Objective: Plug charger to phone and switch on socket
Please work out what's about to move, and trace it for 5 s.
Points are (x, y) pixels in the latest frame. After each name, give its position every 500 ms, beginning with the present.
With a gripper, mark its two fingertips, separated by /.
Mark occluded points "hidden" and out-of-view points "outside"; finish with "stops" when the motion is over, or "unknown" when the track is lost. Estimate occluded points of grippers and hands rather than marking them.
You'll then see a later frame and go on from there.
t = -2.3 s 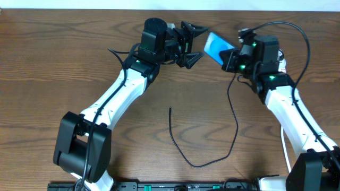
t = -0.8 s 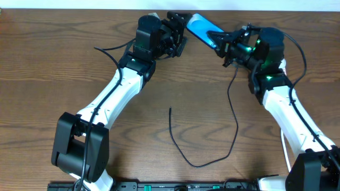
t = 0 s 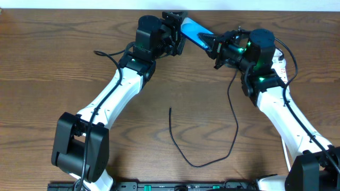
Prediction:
blue-screen smartphone: (197, 33) (192, 35) (191, 36) (191, 36) (191, 37) (187, 37) (177, 37) (167, 37) (158, 40) (149, 47) (141, 47)
robot's left gripper: (186, 34)/(187, 12) (187, 34)/(188, 15) (188, 32)/(189, 18) (189, 29)/(189, 21) (189, 28)/(189, 23) (189, 26)/(189, 25) (189, 27)/(189, 26) (168, 26)/(168, 25) (154, 31)/(154, 30) (155, 38)/(155, 37) (149, 37)/(150, 36)
robot's right gripper: (199, 36)/(199, 36) (195, 38)/(195, 38) (193, 39)/(193, 39) (193, 40)/(193, 40) (193, 40)/(193, 40) (193, 39)/(193, 40) (192, 27)/(190, 51) (196, 27)/(195, 49) (194, 38)/(199, 57) (192, 58)/(202, 76) (188, 86)/(205, 97)

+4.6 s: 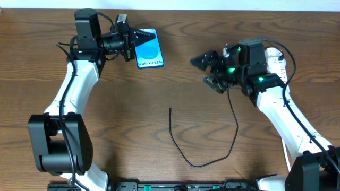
blue-screen smartphone: (148, 48) (140, 47) (126, 46) (122, 46) stops
robot's left gripper: (155, 38)/(155, 37) (147, 36)/(147, 35) (129, 34)/(129, 33) stops
robot's right gripper: (192, 63)/(203, 80) (185, 88)/(204, 99) (171, 98)/(194, 104) (165, 108)/(188, 113) (162, 109)/(185, 112) (162, 113)/(183, 115) (171, 113)/(178, 113) (173, 115)/(178, 116) (172, 115)/(178, 115) (172, 113)/(179, 114) (174, 112)/(177, 113)

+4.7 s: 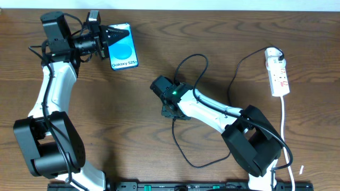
blue-screen smartphone: (122, 46) (122, 46) (122, 46) (122, 46) (118, 40) (116, 32) (113, 22) (112, 17) (115, 17) (121, 20) (122, 20)
black charger cable: (233, 114) (233, 114) (233, 113) (232, 111) (227, 107) (223, 103) (217, 100) (212, 98) (209, 96) stops
robot's left gripper: (129, 34)/(129, 34) (129, 34)/(129, 34) (129, 34)/(129, 34) (129, 34)/(129, 33) (127, 26)/(127, 25) (125, 18)/(125, 17) (119, 4)/(118, 3) outside outside outside (127, 1)/(127, 0)
robot's right gripper: (172, 112)/(179, 113) (176, 113)/(176, 113) (163, 113)/(163, 113) (150, 105)/(150, 105) (143, 96)/(143, 96) (142, 87)/(142, 87) (141, 71)/(141, 71) (140, 65)/(140, 65) (140, 62)/(140, 62) (139, 60)/(139, 60) (139, 57)/(139, 57)

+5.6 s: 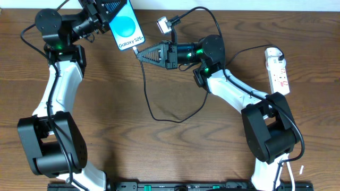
robot's right gripper: (139, 56)/(139, 56) (139, 57)/(139, 57) (139, 57)/(139, 57) (141, 56)/(141, 56) (141, 54)/(141, 54) (139, 51)/(139, 51) (138, 49)/(138, 49) (138, 49)/(138, 49) (138, 49)/(138, 49) (138, 49)/(138, 49) (139, 46)/(138, 46)

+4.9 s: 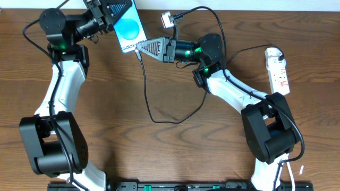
blue-screen smartphone: (127, 23) (124, 23) (122, 23) (120, 23) (103, 20) (94, 21) (85, 21) (78, 22) stops
black charger cable: (206, 94) (206, 95) (206, 98) (211, 100) stops
robot's left gripper: (133, 4)/(133, 3) (131, 4)/(131, 4) (126, 3)/(126, 3) (125, 3)/(125, 3) outside (86, 1)/(86, 0) (86, 1)/(85, 1) (78, 2)/(78, 1) stops
robot's right gripper: (139, 46)/(138, 46) (139, 47)/(138, 47) (137, 56)/(137, 55) (135, 61)/(135, 60) (134, 66)/(135, 68) (127, 76)/(135, 80) (127, 73)/(148, 77) (128, 72)/(151, 75) (131, 69)/(156, 72) (127, 78)/(152, 79) (126, 79)/(150, 80)

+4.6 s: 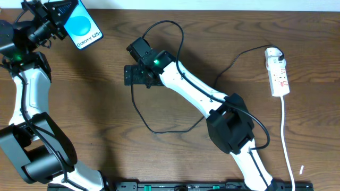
black charger cable: (211, 100) (211, 100) (211, 100) (212, 100) (212, 100) (215, 101) (219, 102) stops
robot's right gripper: (127, 78)/(151, 79) (126, 78)/(149, 80) (123, 85)/(147, 84) (124, 92)/(147, 89) (130, 96)/(147, 94) (142, 98)/(142, 98) (154, 108)/(154, 108) (154, 109)/(154, 109) (143, 110)/(159, 106) (146, 104)/(163, 103) (147, 90)/(162, 92)

